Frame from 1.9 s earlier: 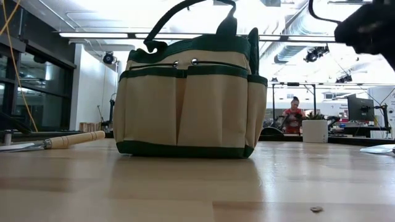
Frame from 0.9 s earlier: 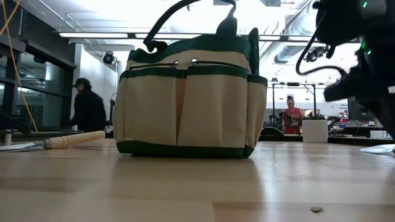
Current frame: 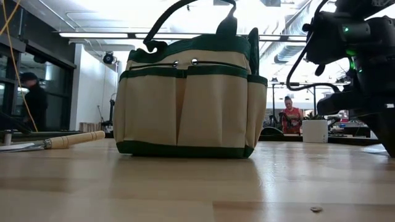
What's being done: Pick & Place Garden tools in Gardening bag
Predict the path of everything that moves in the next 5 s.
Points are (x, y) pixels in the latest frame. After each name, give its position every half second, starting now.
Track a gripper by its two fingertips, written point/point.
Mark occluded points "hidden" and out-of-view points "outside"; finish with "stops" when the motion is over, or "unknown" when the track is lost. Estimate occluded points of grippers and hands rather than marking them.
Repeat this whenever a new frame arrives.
wide trowel with wooden handle: (388, 149) (386, 139) (359, 72) (299, 27) (281, 22) (273, 17) (267, 12) (265, 10) (265, 10) (265, 10) (260, 7)
robot's right gripper: outside outside (379, 56)/(389, 60) (308, 10)/(313, 15) (289, 6)/(292, 12) outside/(283, 1) outside/(280, 1) outside outside outside outside/(272, 10)

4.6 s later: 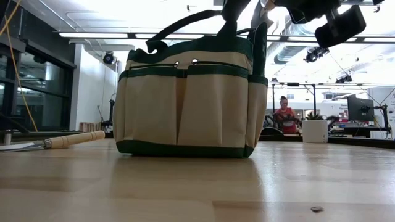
wide trowel with wooden handle: (265, 10) (256, 6) (243, 2) hidden hidden (170, 2) (167, 8) (162, 19) (165, 20) (168, 17) (172, 20)
robot's right gripper: outside/(275, 1) outside/(273, 10) (275, 6)/(280, 19) (280, 19)/(284, 31) (287, 17)/(289, 30) (291, 18)/(293, 31) stops

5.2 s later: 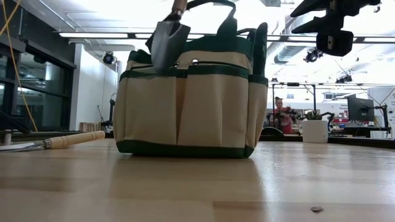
wide trowel with wooden handle: (174, 23) (170, 29) (161, 42) (157, 52) (159, 61) (162, 68) (162, 68) (163, 68) (161, 68) (151, 72) (151, 68)
robot's right gripper: (292, 18)/(293, 31) (292, 18)/(293, 31) (296, 26)/(297, 39) stops

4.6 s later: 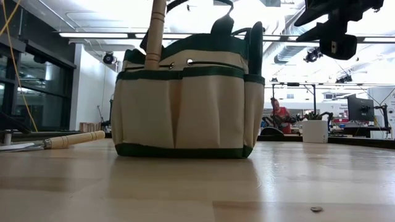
narrow trowel with wooden handle: (48, 143) (48, 143) (48, 143) (48, 143) (48, 143) (48, 143) (48, 143) (47, 143) (47, 142) (42, 133) (44, 98)
robot's left gripper: outside outside outside (94, 12)/(94, 12) (71, 46)/(71, 46) (83, 74)/(83, 73) (70, 107)/(77, 105) (54, 127)/(61, 128) (52, 133)/(55, 133) (46, 125)/(47, 125) (49, 93)/(50, 91)
robot's right gripper: (296, 27)/(298, 39) (296, 27)/(298, 40) (296, 27)/(297, 40) (291, 30)/(295, 42) (288, 32)/(292, 43) (286, 33)/(291, 44) (286, 33)/(291, 44) (288, 33)/(292, 44) stops

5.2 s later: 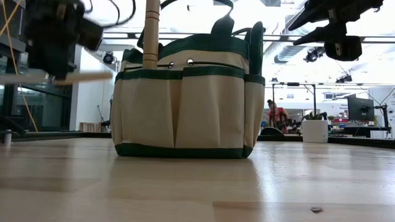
robot's left gripper: (64, 71)/(66, 67) outside outside outside outside outside outside outside outside outside outside
robot's right gripper: (290, 32)/(294, 43) (284, 7)/(285, 21) outside outside outside outside outside outside outside outside outside

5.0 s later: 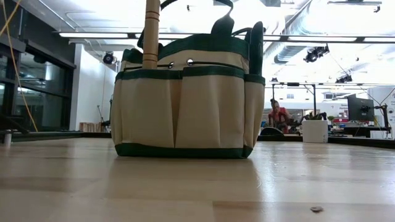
narrow trowel with wooden handle: hidden (272, 3) (218, 9) (212, 15) (206, 10) (216, 30) (218, 44) (212, 41) (207, 28) (219, 32) (216, 39)

